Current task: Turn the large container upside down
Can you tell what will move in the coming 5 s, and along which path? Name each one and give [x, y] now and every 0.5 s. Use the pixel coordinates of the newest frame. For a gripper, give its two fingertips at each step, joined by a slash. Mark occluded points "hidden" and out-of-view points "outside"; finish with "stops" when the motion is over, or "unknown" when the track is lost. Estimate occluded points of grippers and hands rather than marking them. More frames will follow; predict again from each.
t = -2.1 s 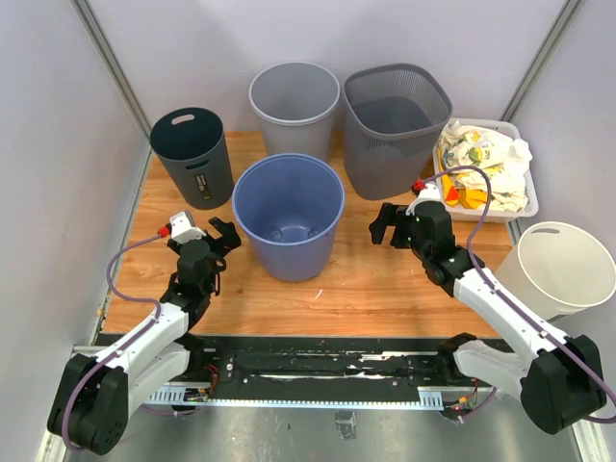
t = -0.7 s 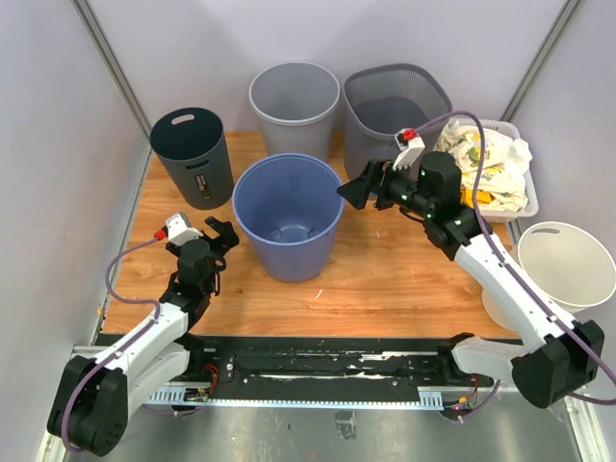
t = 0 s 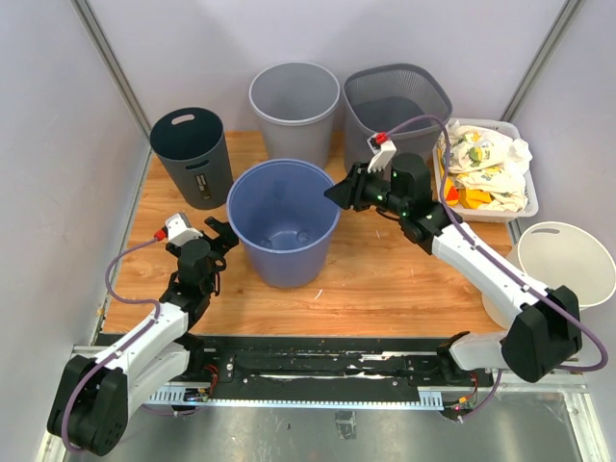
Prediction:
blue plastic bin: [284, 223] [297, 241] [375, 218] [403, 234] [416, 245] [417, 250] [414, 251] [400, 245] [375, 236] [363, 236] [380, 239]
robot's right gripper: [325, 193]/[332, 192] [334, 192]/[336, 192] [392, 174]/[395, 173] [382, 188]/[385, 187] [362, 210]/[379, 202] [364, 216]/[377, 213] [363, 215]/[365, 214] [343, 216]/[345, 216] [305, 231]/[307, 231] [308, 248]/[310, 246] [303, 251]/[321, 241]

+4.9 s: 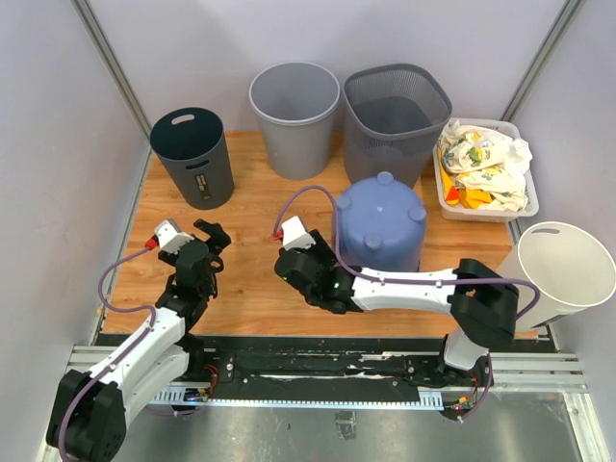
blue plastic bin: [377, 238] [399, 243] [408, 250] [417, 256] [423, 260] [423, 260] [423, 260] [424, 260] [426, 260] [430, 259] [432, 259]
dark grey bin with handle slots: [193, 159] [193, 159] [193, 159] [193, 159] [193, 159] [193, 159] [193, 160] [201, 164] [226, 168] [266, 202] [293, 229]
robot's left gripper: [193, 243]/[216, 223] [192, 233]/[216, 213] [192, 209]/[218, 188] [187, 160]/[219, 140] [197, 135]/[231, 126] [203, 131]/[230, 125] [214, 134]/[228, 131] [220, 133]/[220, 133] [231, 130]/[231, 130] [260, 173]/[260, 173] [264, 198]/[265, 198]
robot's right gripper: [304, 251]/[320, 243] [314, 258]/[336, 245] [321, 256]/[344, 242] [322, 254]/[346, 241] [321, 254]/[345, 241] [322, 254]/[347, 241] [323, 253]/[348, 240] [324, 252]/[349, 240] [329, 249]/[355, 238] [337, 245]/[364, 235] [338, 247]/[365, 236]

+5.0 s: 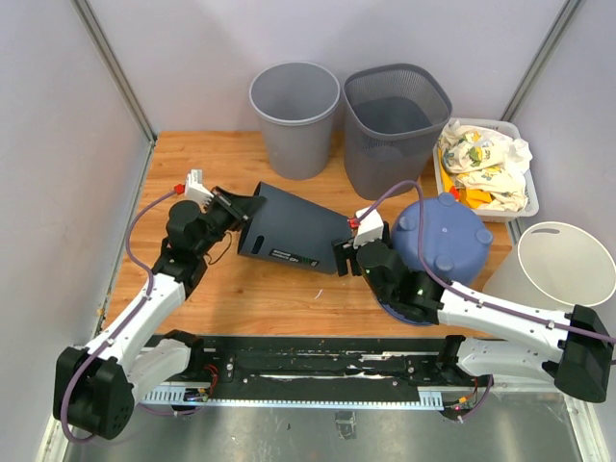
dark grey bin with handle slots: [295, 230] [293, 232] [291, 235] [289, 236] [285, 237] [285, 236] [292, 232] [299, 227] [304, 224] [303, 224] [298, 208]
robot's left gripper: [264, 198]/[264, 198] [248, 207]/[254, 203] [240, 217]/[250, 211] [237, 217]/[248, 212] [238, 220]/[248, 215] [240, 220]/[249, 216] [242, 217]/[251, 213] [246, 212]/[254, 206] [252, 220]/[259, 214] [253, 226]/[260, 220] [262, 250]/[269, 245]
robot's right gripper: [338, 246]/[366, 236] [336, 248]/[365, 237] [327, 252]/[358, 240] [314, 247]/[343, 237] [304, 252]/[332, 242] [304, 247]/[331, 238] [306, 240]/[333, 229] [308, 220]/[338, 208] [309, 216]/[339, 205] [304, 209]/[334, 197] [284, 199]/[312, 185]

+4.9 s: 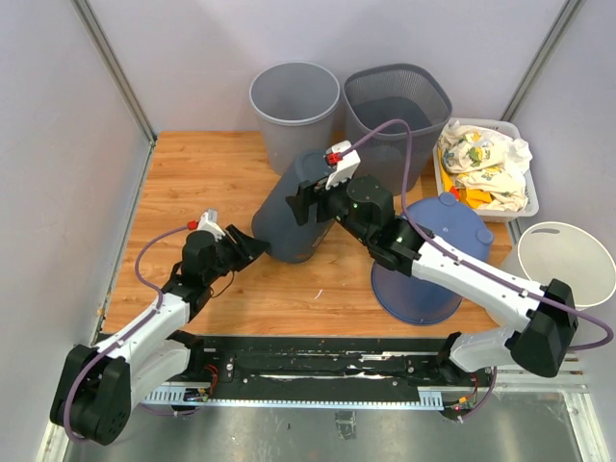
dark grey bin with handle slots: [298, 206] [294, 218] [297, 220] [297, 220] [297, 219] [297, 218] [288, 215] [234, 197] [186, 180] [167, 170] [167, 169]
robot's left gripper: [262, 248]/[268, 243] [265, 248]/[272, 243] [260, 248]/[268, 244] [291, 254]/[301, 254] [330, 255]/[342, 257] [353, 238]/[367, 239] [351, 223]/[364, 221] [287, 206]/[297, 202] [236, 181]/[245, 175] [217, 169]/[228, 162] [230, 153]/[242, 145]
robot's right gripper: [286, 198]/[315, 184] [270, 214]/[297, 198] [274, 216]/[301, 199] [315, 215]/[348, 198] [376, 210]/[415, 202] [391, 213]/[431, 209] [397, 214]/[436, 210] [394, 216]/[433, 211] [389, 218]/[427, 212] [389, 218]/[427, 212] [381, 219]/[418, 212]

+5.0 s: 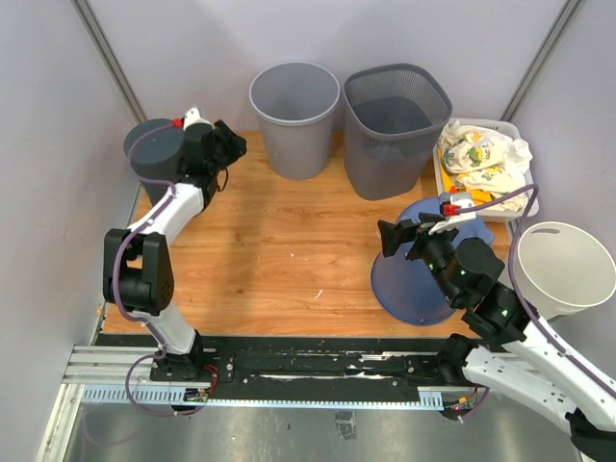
light grey round bin: [295, 120] [295, 120] [295, 120] [298, 122] [295, 137] [295, 178] [302, 220] [298, 224] [296, 226] [294, 229] [294, 242]
robot's left gripper: [230, 148]/[243, 139] [246, 83]/[260, 72] [244, 101]/[257, 89] [255, 102]/[258, 99] [253, 111]/[256, 109] [244, 157]/[248, 155] [253, 192]/[256, 190] [249, 198]/[252, 196] [249, 197]/[253, 196] [238, 200]/[256, 193] [219, 200]/[238, 192]
robot's right gripper: [380, 219]/[418, 212] [377, 223]/[414, 215] [376, 224]/[412, 215] [375, 223]/[412, 215] [375, 224]/[411, 216] [373, 227]/[408, 216] [344, 224]/[377, 209] [321, 213]/[352, 201] [328, 206]/[353, 201] [332, 205]/[348, 202] [339, 204]/[341, 203]

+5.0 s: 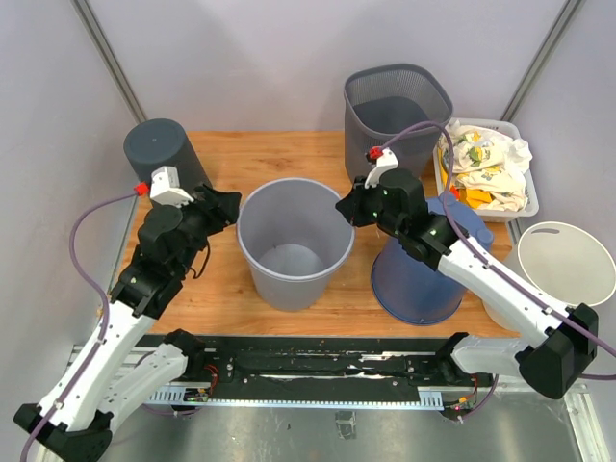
light grey round bin: [295, 244] [302, 224] [294, 219] [312, 214] [333, 210] [333, 211] [331, 210] [323, 202] [323, 202] [318, 202] [305, 197]
robot's left gripper: [219, 200]/[238, 192] [206, 208]/[227, 200] [204, 223]/[225, 214] [206, 228]/[227, 219] [207, 233]/[228, 224] [207, 234]/[228, 225] [207, 235]/[228, 225] [207, 235]/[228, 226] [205, 239]/[225, 230] [200, 238]/[221, 229] [191, 241]/[212, 230]
robot's right gripper: [339, 204]/[341, 203] [339, 186]/[341, 185] [320, 180]/[322, 178] [303, 183]/[305, 181] [299, 202]/[300, 201] [289, 213]/[301, 205] [296, 217]/[309, 209] [287, 224]/[299, 216] [276, 209]/[291, 198] [275, 201]/[281, 197] [270, 197]/[271, 197]

